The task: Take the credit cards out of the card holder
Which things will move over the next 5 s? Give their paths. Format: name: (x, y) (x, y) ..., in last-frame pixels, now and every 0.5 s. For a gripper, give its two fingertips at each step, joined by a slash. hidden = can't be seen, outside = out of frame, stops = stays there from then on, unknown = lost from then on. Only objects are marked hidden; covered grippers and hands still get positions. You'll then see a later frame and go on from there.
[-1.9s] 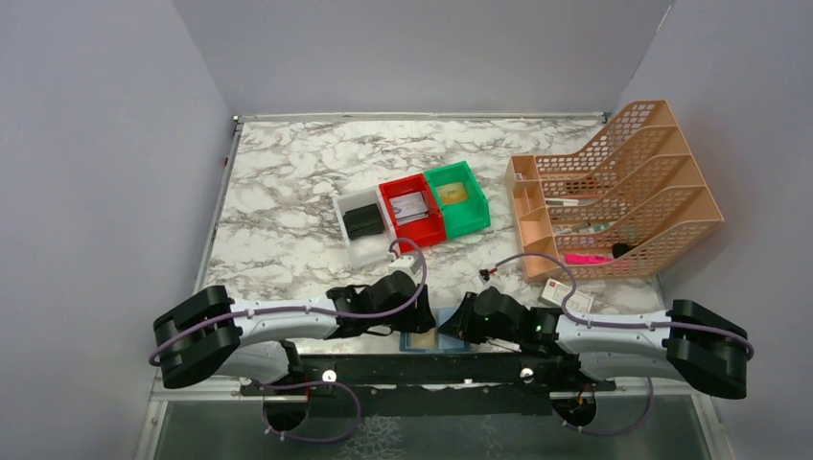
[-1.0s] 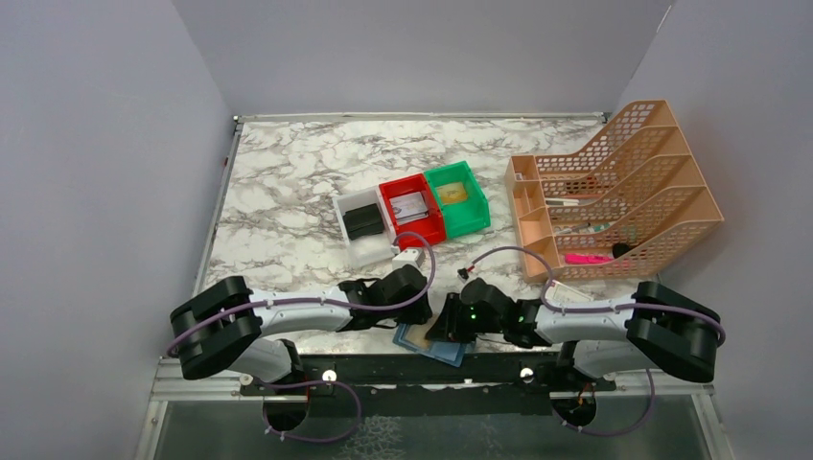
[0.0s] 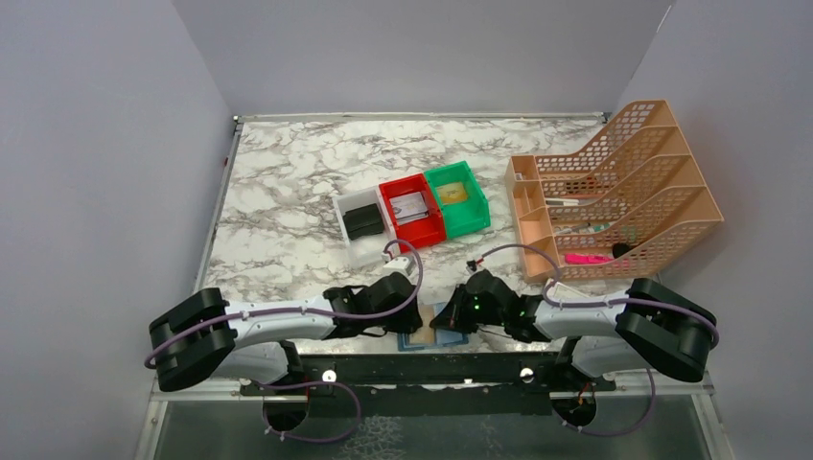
blue card holder: (432, 327) (434, 319) (441, 311) (445, 311) (445, 313) (443, 312) (441, 311) (436, 310) (433, 315) (426, 316) (424, 316)
gold card with black stripe: (422, 327) (425, 321) (429, 315) (433, 314) (433, 314) (430, 314) (428, 314) (424, 314) (421, 319) (415, 320) (412, 321)
robot's left gripper: (413, 323)/(422, 324) (408, 324)/(422, 326) (415, 319)/(422, 320) (416, 319)/(421, 319) (412, 319)/(419, 320) (402, 310)/(413, 311) (392, 310)/(406, 310) (389, 311)/(402, 311) (388, 310)/(402, 310) (391, 305)/(406, 305) (398, 305)/(415, 304)
robot's right gripper: (433, 322)/(433, 322) (432, 316)/(432, 316) (437, 310)/(437, 310) (447, 308)/(447, 308) (446, 307)/(451, 306) (437, 302)/(446, 300) (428, 314)/(441, 309) (429, 308)/(430, 307) (428, 312)/(428, 312) (424, 310)/(424, 310) (422, 308)/(426, 308)

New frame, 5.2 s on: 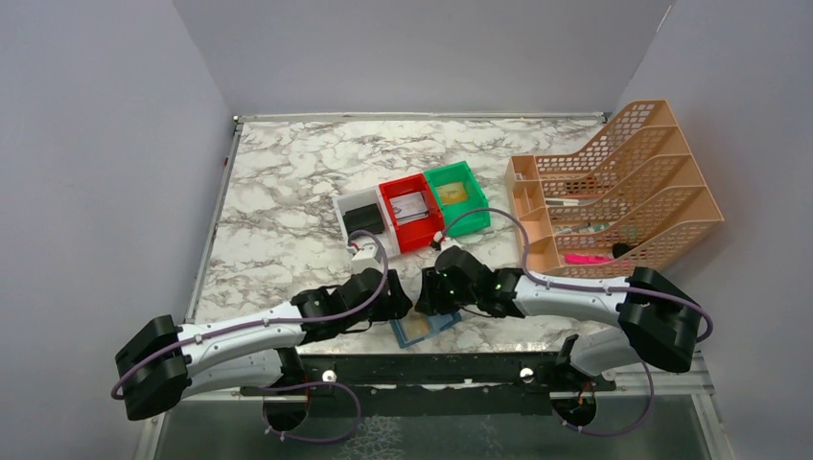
blue card holder: (424, 316) (420, 316) (419, 317) (421, 317) (430, 317) (433, 319) (434, 319) (437, 318) stops
gold card with black stripe: (413, 321) (410, 320) (409, 321) (412, 321) (423, 318) (425, 319) (426, 319) (429, 318) hidden hidden (451, 315)
robot's left gripper: (392, 304)/(411, 303) (363, 303)/(384, 294) (357, 305)/(379, 296) (361, 303)/(384, 296) (396, 301)/(417, 301) (414, 305)/(433, 303) (408, 300)/(427, 296) (417, 312)/(434, 309) (434, 309)/(448, 308) (456, 307)/(470, 307) (447, 308)/(464, 309)
robot's right gripper: (416, 308)/(428, 305) (407, 319)/(421, 312) (406, 317)/(410, 315) (410, 315)/(410, 315) (421, 312)/(421, 312) (423, 313)/(423, 313) (424, 313)/(424, 313) (425, 313)/(425, 313) (438, 309)/(446, 310) (474, 296)/(483, 298) (467, 303)/(472, 304)

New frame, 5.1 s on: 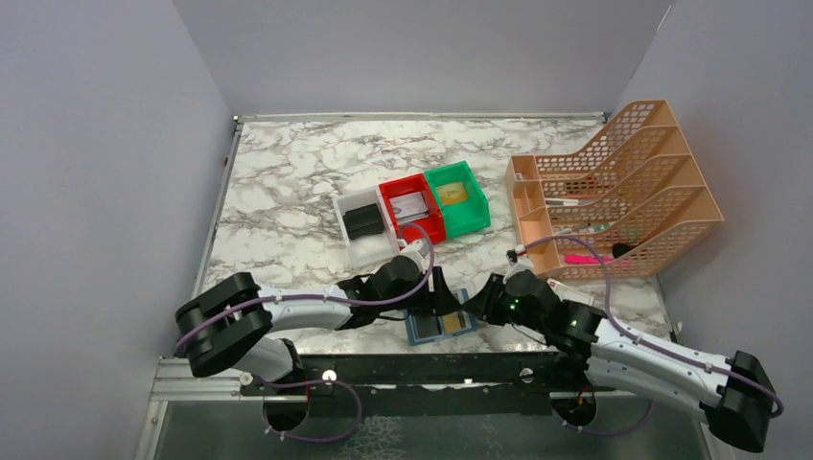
robot's left gripper: (443, 306)/(461, 306) (427, 301)/(447, 301) (434, 307)/(454, 308) (440, 309)/(458, 310) (441, 313)/(448, 313) (440, 315)/(442, 315) (441, 314)/(443, 314) (440, 315)/(440, 315) (434, 315)/(434, 315) stops
robot's right gripper: (463, 305)/(468, 306) (457, 302)/(463, 303) (463, 311)/(467, 312) (460, 311)/(464, 311) (460, 311)/(464, 311) (458, 311)/(462, 311) (458, 311)/(462, 311) (458, 311)/(462, 311) (458, 311)/(461, 312) (458, 311)/(463, 311) (443, 317)/(451, 317)

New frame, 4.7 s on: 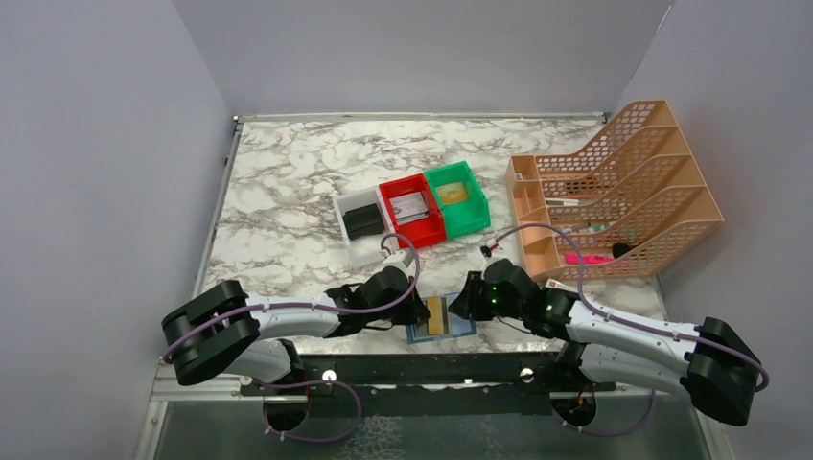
gold card with black stripe: (437, 316) (436, 315) (433, 314) (415, 297) (410, 292) (411, 293) (414, 297) (415, 297) (420, 293) (427, 284) (455, 225)
robot's left gripper: (430, 314)/(430, 314) (432, 313)/(434, 313) (435, 313)/(435, 313) (417, 297)/(417, 297) (416, 293)/(416, 293) (411, 293)/(411, 293) (413, 298)/(413, 298) (413, 299)/(413, 299) (411, 296)/(412, 296) (392, 277)/(411, 279) (338, 258)/(373, 260)
robot's right gripper: (450, 308)/(456, 307) (440, 318)/(447, 317) (441, 317)/(447, 318) (448, 312)/(456, 311) (461, 298)/(481, 297) (449, 316)/(465, 314) (422, 308)/(434, 305) (419, 299)/(422, 297) (422, 299)/(422, 299) (434, 284)/(434, 284) (464, 226)/(464, 226)

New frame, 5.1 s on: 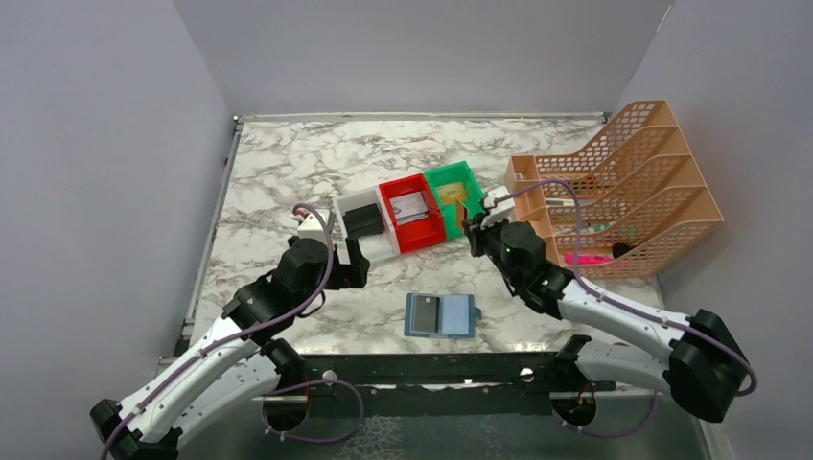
gold card with black stripe: (461, 213) hidden hidden hidden hidden hidden (451, 193) stops
robot's left gripper: (331, 261)/(368, 262) (321, 258)/(359, 259) (323, 260)/(360, 261) (322, 260)/(360, 261) (322, 260)/(360, 261) (322, 260)/(360, 261) (323, 261)/(360, 262) (323, 261)/(361, 262) (323, 262)/(361, 263) (338, 266)/(372, 267) (396, 287)/(407, 289)
robot's right gripper: (465, 221)/(465, 221) (451, 192)/(451, 192) (453, 184)/(453, 184) (456, 184)/(456, 184) (454, 188)/(454, 188) (452, 191)/(455, 185) (456, 176)/(467, 167) (444, 270)/(453, 268) (433, 306)/(442, 304) (433, 313)/(442, 312) (432, 311)/(439, 311)

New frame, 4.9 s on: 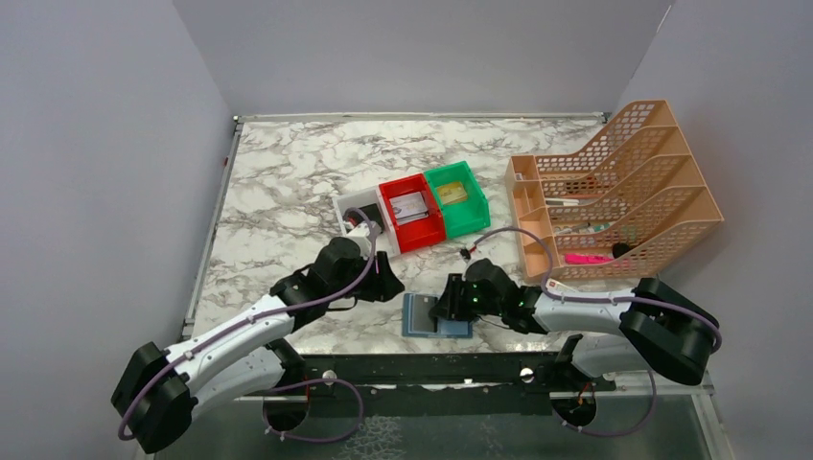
robot's left gripper: (392, 285)/(404, 287) (416, 311)/(423, 313) (419, 314)/(424, 315) (418, 314)/(422, 315) (415, 316)/(419, 317) (417, 306)/(431, 310) (398, 310)/(418, 315) (405, 311)/(415, 314) (407, 314)/(416, 316) (413, 314)/(419, 316) (416, 314)/(422, 316)

